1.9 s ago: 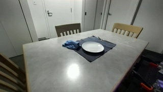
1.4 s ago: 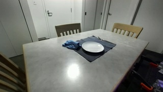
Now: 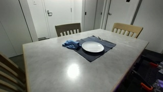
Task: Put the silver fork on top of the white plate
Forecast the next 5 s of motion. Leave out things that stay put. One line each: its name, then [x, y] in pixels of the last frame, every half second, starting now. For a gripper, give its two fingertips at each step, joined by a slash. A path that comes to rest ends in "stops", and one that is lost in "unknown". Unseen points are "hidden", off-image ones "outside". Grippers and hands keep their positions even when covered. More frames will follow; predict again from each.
gripper: [128, 2]/outside [127, 2]/[127, 0] [120, 10]/[118, 9] [113, 16]/[110, 15] [112, 16]/[109, 15] [109, 24]/[106, 23] [108, 34]/[104, 35] [109, 36]/[105, 36] [108, 36]/[103, 37] [109, 36]/[103, 37] [110, 38]/[104, 39]

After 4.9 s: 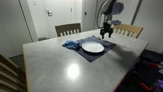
gripper: [109, 38]/[103, 39] [110, 38]/[104, 40] [111, 37]/[106, 39] [111, 36]/[106, 39] [110, 38]/[106, 41] [109, 39]/[105, 42] [108, 39]/[104, 42] [107, 40]/[105, 41] stops

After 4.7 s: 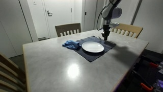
silver fork: [105, 41] [105, 41] [105, 41] [105, 41] [105, 41] [106, 41] [108, 40] [109, 38] [109, 36] [108, 36] [107, 37]
gripper: [106, 40]/[105, 40] [106, 40]/[105, 41] [106, 40]/[105, 41] [106, 41]/[105, 42] [105, 41]/[105, 41] [106, 41]/[105, 41] [108, 40]/[107, 41] [109, 39]/[109, 39] [110, 37]/[109, 37] [108, 37]/[108, 37] [107, 38]/[106, 38]

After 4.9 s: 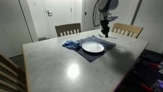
silver fork: [107, 37] [106, 38] [107, 40] [107, 42] [108, 41] [109, 41] [108, 41] [106, 41] [105, 41] [105, 42] [104, 43]
gripper: [107, 37]/[107, 38] [106, 38]/[105, 39] [107, 41]/[107, 41] [106, 43]/[106, 43] [107, 42]/[107, 43] [109, 41]/[108, 42] [107, 41]/[107, 42] [105, 42]/[105, 42] [104, 42]/[104, 42] [104, 42]/[104, 42] [103, 44]/[103, 44]

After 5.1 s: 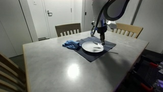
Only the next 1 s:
silver fork: [104, 44] [103, 45] [102, 47]
gripper: [103, 44]/[103, 45] [101, 47]/[101, 48] [101, 46]/[101, 48]

